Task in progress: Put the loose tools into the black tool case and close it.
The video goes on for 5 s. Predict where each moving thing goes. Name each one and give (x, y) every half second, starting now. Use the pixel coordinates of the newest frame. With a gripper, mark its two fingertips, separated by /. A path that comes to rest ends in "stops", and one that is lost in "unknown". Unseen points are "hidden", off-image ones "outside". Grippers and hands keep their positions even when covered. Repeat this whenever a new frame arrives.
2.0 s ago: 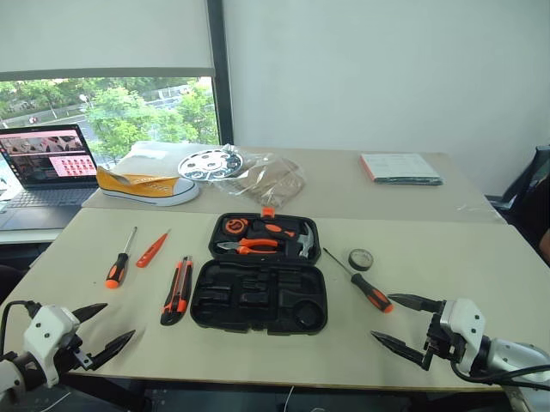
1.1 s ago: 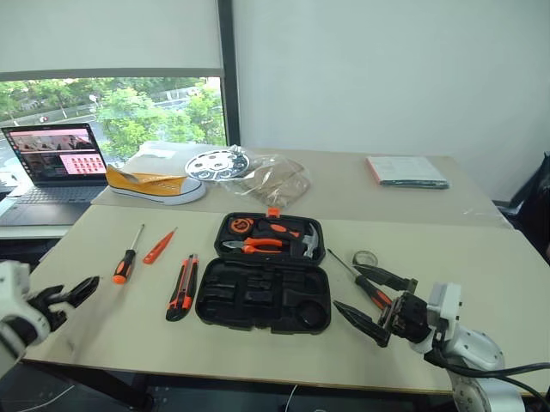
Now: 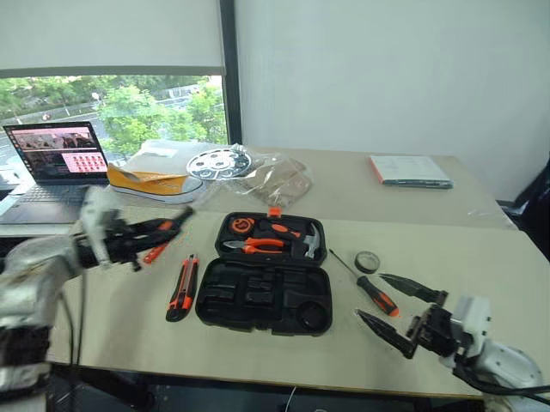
black and orange screwdriver: (177, 221) (245, 270) (252, 269) (252, 268) (252, 270) (251, 270) (250, 269) (253, 270) (255, 270) (247, 270) (253, 269)
black and orange screwdriver: (369, 288) (364, 285) (370, 286) (369, 285) (369, 285) (367, 286) (368, 285) (370, 285) (374, 286) (372, 276) (279, 278)
left gripper: (170, 220)/(179, 230) (229, 264)/(229, 276) (237, 264)/(236, 275) (242, 262)/(241, 272) (251, 264)/(250, 270) (255, 269)/(254, 274) (226, 273)/(230, 286) (189, 274)/(201, 302) (178, 272)/(190, 307) (185, 270)/(198, 304) (182, 276)/(197, 310)
right gripper: (379, 275)/(357, 310) (388, 276)/(363, 312) (385, 275)/(359, 310) (380, 279)/(355, 314) (378, 280)/(354, 314) (382, 287)/(356, 321) (393, 291)/(368, 319) (393, 286)/(369, 308) (384, 288)/(371, 297) (387, 279)/(379, 293) (293, 272)/(291, 287)

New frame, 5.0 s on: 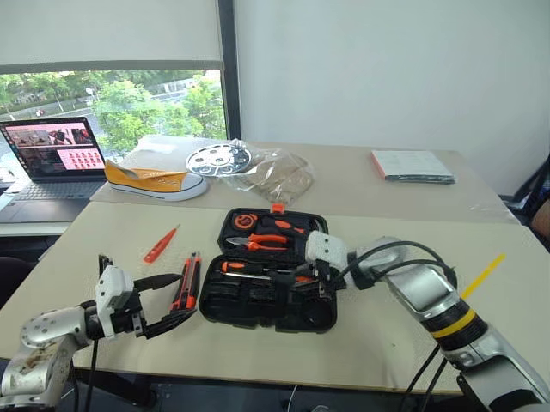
black and orange screwdriver: (253, 269) (251, 269) (248, 269) (247, 269) (245, 269) (239, 270) (248, 268) stops
orange voltage tester pen: (161, 245) (158, 247) (155, 247) (155, 247) (153, 249) (145, 251) (157, 246) (156, 247) (189, 249) (223, 250) (245, 274)
orange and black utility knife: (186, 287) (183, 288) (180, 288) (180, 288) (179, 289) (173, 290) (182, 287) stops
black tool case: (271, 272) (268, 271) (265, 271) (265, 272) (262, 272) (255, 272) (264, 271) stops
left gripper: (182, 276)/(197, 310) (179, 280)/(194, 314) (179, 279)/(194, 313) (179, 276)/(195, 309) (177, 276)/(195, 308) (157, 282)/(177, 313) (60, 309)/(95, 318) (131, 253)/(151, 248) (167, 251)/(179, 253) (204, 250)/(207, 258) (234, 266)/(234, 278)
right gripper: (293, 272)/(291, 287) (301, 272)/(299, 286) (299, 269)/(296, 285) (291, 259)/(291, 283) (281, 272)/(278, 281) (271, 276)/(267, 282) (338, 257)/(327, 297) (350, 239)/(331, 271) (356, 248)/(337, 282) (362, 258)/(343, 293) (361, 263)/(343, 300)

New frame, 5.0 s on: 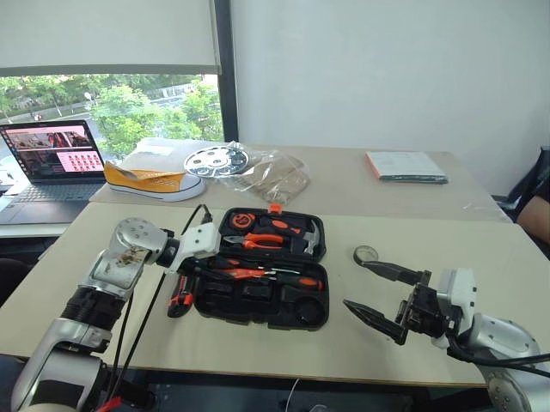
left gripper: (234, 266)/(234, 278) (239, 272)/(239, 283) (242, 275)/(239, 287) (240, 274)/(239, 286) (240, 274)/(239, 285) (240, 274)/(240, 285) (245, 275)/(244, 283) (250, 275)/(248, 281) (234, 276)/(235, 285) (150, 282)/(167, 301) (121, 292)/(146, 306)
right gripper: (361, 263)/(343, 300) (363, 264)/(344, 302) (362, 264)/(342, 301) (360, 265)/(341, 302) (359, 266)/(339, 303) (357, 267)/(338, 303) (357, 267)/(338, 303) (357, 268)/(337, 303) (358, 268)/(339, 303) (363, 271)/(345, 309) (362, 275)/(346, 316)

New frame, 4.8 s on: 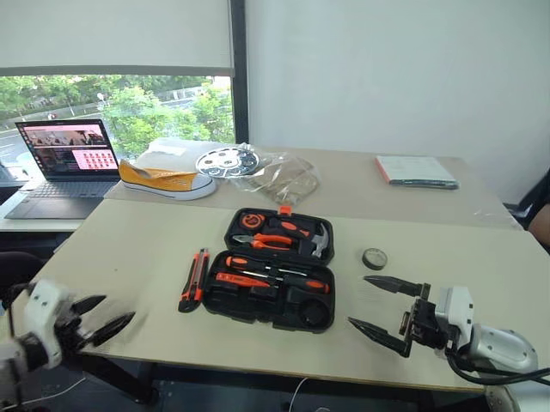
orange and black utility knife: (194, 282) (190, 282) (186, 283) (183, 273) (220, 288) (247, 305) (249, 309) (253, 312) stops
left gripper: (107, 296)/(135, 312) (142, 286)/(164, 298) (177, 276)/(193, 283) (183, 262)/(193, 274) (219, 278)/(221, 295) (245, 294)/(244, 308) (251, 293)/(250, 302) (254, 294)/(253, 299) (258, 293)/(256, 298) (261, 292)/(259, 297) (262, 298)/(260, 303)
right gripper: (363, 277)/(348, 318) (360, 272)/(344, 312) (357, 266)/(339, 305) (355, 267)/(338, 305) (360, 269)/(343, 307) (363, 270)/(345, 308) (363, 270)/(344, 308) (363, 270)/(343, 307) (360, 279)/(344, 320) (357, 288)/(345, 333) (356, 291)/(345, 338)

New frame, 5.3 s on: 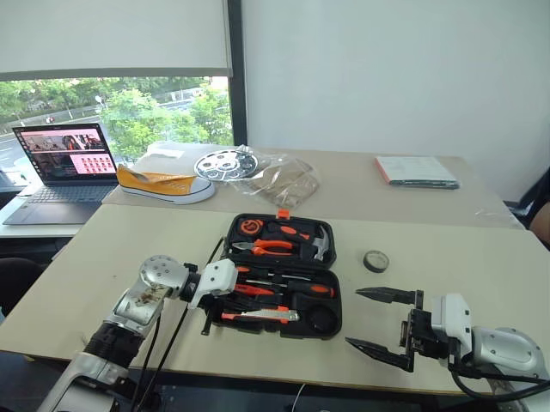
black and orange screwdriver: (260, 273) (260, 273) (256, 273) (254, 272) (255, 272) (253, 272) (251, 271) (251, 272) (250, 272) (256, 285) (253, 289)
black and orange screwdriver: (297, 287) (297, 287) (294, 286) (292, 285) (293, 286) (291, 285) (288, 284) (289, 284) (289, 285) (297, 299) (294, 306)
orange voltage tester pen: (247, 289) (247, 289) (244, 289) (242, 289) (243, 290) (241, 289) (239, 289) (239, 289) (238, 290) (245, 306) (241, 309)
orange and black utility knife: (256, 314) (256, 315) (253, 314) (251, 313) (252, 315) (250, 314) (249, 313) (249, 313) (247, 314) (255, 331) (249, 336)
roll of black tape: (376, 261) (375, 261) (371, 259) (370, 257) (365, 265) (343, 285) (321, 305) (316, 311) (315, 315) (326, 331) (321, 341)
black tool case: (277, 277) (276, 277) (272, 277) (270, 276) (271, 276) (269, 275) (267, 275) (267, 275) (266, 276) (274, 288) (271, 294)
left gripper: (261, 304)/(260, 309) (256, 303)/(254, 309) (223, 292)/(225, 308) (194, 271)/(201, 306) (206, 269)/(214, 304) (206, 275)/(213, 311) (207, 281)/(212, 319) (206, 271)/(209, 297) (204, 253)/(205, 257) (220, 271)/(220, 276) (189, 274)/(199, 284)
right gripper: (356, 291)/(345, 338) (372, 289)/(357, 333) (394, 278)/(377, 316) (390, 258)/(375, 288) (362, 261)/(351, 284) (342, 282)/(334, 302) (323, 303)/(316, 321) (320, 292)/(319, 304) (327, 266)/(327, 270) (331, 275)/(330, 280) (355, 283)/(350, 298)

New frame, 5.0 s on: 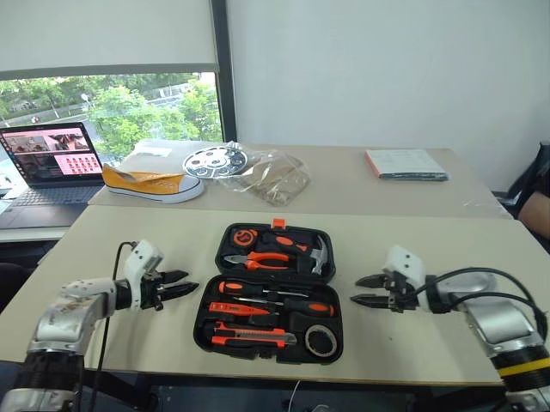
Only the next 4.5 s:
black tool case: (271, 294) (271, 294) (272, 293) (273, 294) (274, 300) (272, 305) (272, 297) (272, 290) (272, 283) (271, 282)
left gripper: (189, 274)/(199, 284) (196, 262)/(205, 273) (212, 256)/(215, 263) (217, 258)/(219, 268) (209, 270)/(211, 292) (198, 276)/(203, 310) (204, 274)/(207, 294) (210, 271)/(211, 279) (227, 248)/(227, 252) (254, 245)/(254, 249)
right gripper: (355, 283)/(350, 298) (345, 271)/(340, 286) (331, 262)/(329, 270) (329, 262)/(328, 271) (334, 272)/(335, 291) (341, 275)/(340, 308) (330, 287)/(329, 307) (319, 300)/(318, 307) (322, 309)/(321, 312) (311, 312)/(310, 316)

